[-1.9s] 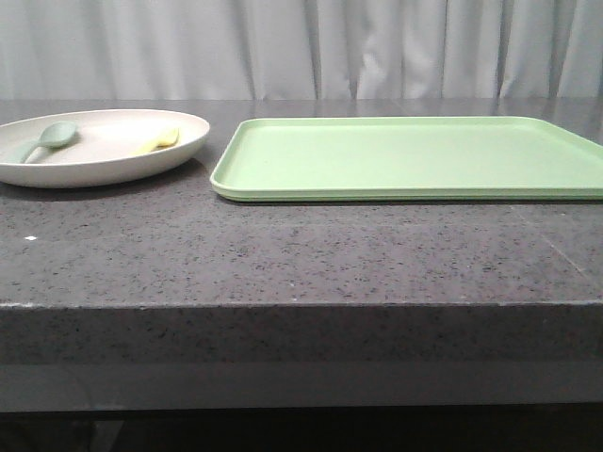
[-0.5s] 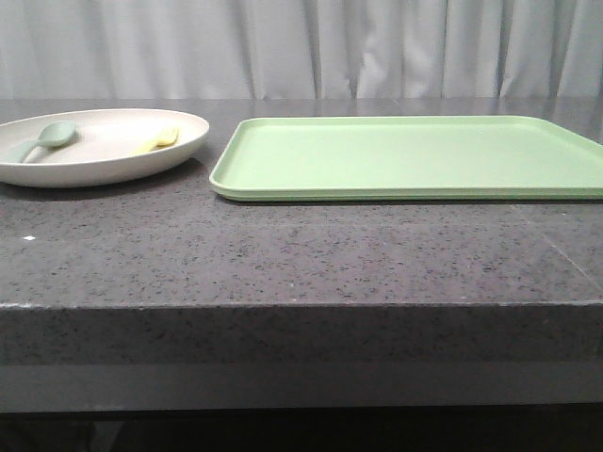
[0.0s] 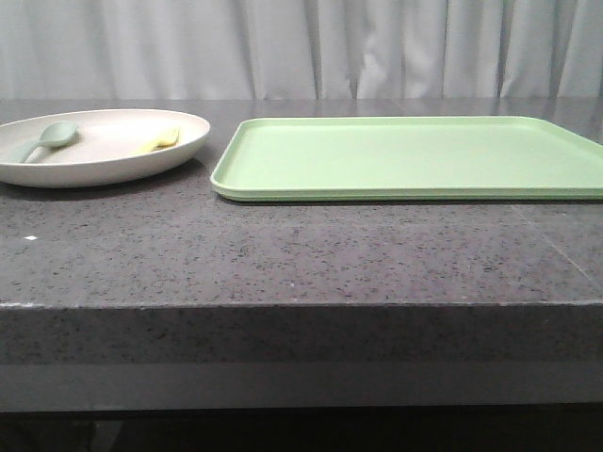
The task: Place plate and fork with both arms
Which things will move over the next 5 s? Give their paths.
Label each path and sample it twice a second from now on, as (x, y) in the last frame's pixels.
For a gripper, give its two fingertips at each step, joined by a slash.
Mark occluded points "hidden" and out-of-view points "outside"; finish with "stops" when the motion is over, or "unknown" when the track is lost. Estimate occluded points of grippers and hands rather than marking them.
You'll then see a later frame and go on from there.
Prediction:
cream round plate: (97, 148) (97, 148) (97, 148) (97, 148) (97, 148) (97, 148) (97, 148) (97, 148) (97, 148) (101, 143) (105, 138)
pale green spoon: (41, 142) (41, 142) (41, 142) (41, 142) (41, 142) (41, 142) (41, 142) (41, 142) (41, 142) (46, 135) (51, 127)
robot's left gripper: outside outside outside outside outside outside outside outside outside/(2, 138) outside outside

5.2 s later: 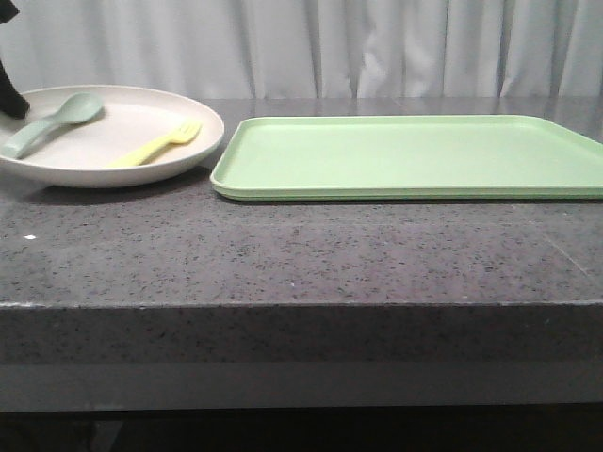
cream round plate: (106, 137) (202, 127) (297, 118) (379, 116) (396, 136) stops
yellow plastic fork: (156, 144) (251, 134) (345, 123) (424, 120) (438, 137) stops
pale green spoon: (53, 124) (145, 116) (238, 108) (316, 107) (331, 128) stops
robot's left gripper: (5, 112)/(7, 111) (50, 54)/(52, 52) (180, 58)/(182, 57) (276, 105)/(278, 104) (283, 126)/(295, 120) (266, 14)/(295, 1) outside outside outside stops
robot's right gripper: outside outside outside outside outside outside outside outside outside outside (458, 1)/(522, 26)

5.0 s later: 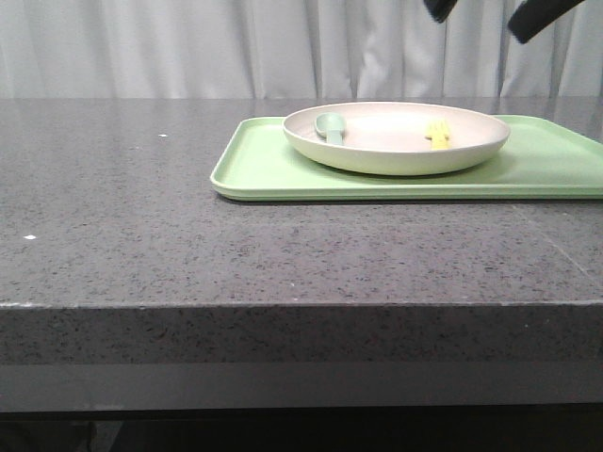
yellow plastic fork: (439, 137) (439, 137) (439, 137) (439, 137) (439, 137) (439, 137) (438, 137) (461, 122) (529, 102) (592, 84) (565, 131)
robot's right gripper: (457, 2)/(521, 26) (429, 64)/(488, 76) (417, 104)/(455, 111) (424, 120)/(461, 125) (429, 129)/(456, 132) (429, 130)/(455, 133) (432, 133)/(445, 135) (440, 97)/(449, 97) outside (590, 85)/(598, 89) (544, 131)/(551, 136)

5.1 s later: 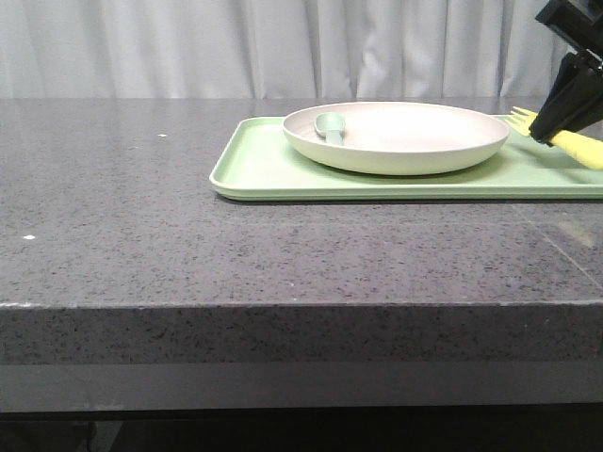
yellow plastic fork: (561, 138) (559, 147) (558, 156) stops
robot's right gripper: (544, 131)/(551, 136) (548, 140)/(564, 150) (556, 103)/(578, 116) outside outside outside stops

